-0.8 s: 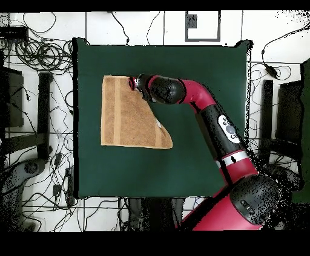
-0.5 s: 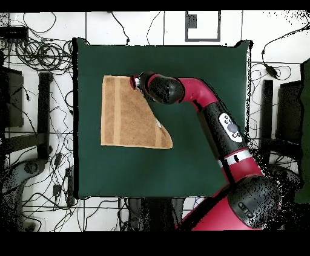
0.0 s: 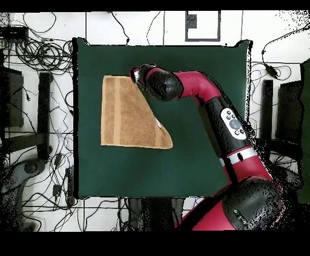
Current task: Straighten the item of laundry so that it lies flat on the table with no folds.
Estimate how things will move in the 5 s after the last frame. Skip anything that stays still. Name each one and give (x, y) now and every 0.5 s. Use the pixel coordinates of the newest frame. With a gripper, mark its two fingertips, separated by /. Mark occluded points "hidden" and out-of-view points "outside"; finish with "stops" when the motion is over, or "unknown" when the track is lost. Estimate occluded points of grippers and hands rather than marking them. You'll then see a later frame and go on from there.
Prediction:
gripper: (137, 67)/(137, 67) (135, 69)/(135, 69) (134, 72)/(135, 72) (131, 73)/(139, 70) (132, 72)/(141, 70) (132, 76)/(141, 74) (134, 80)/(143, 78) (133, 82)/(142, 81) (130, 85)/(139, 83) (128, 88)/(136, 87) (129, 90)/(137, 89)

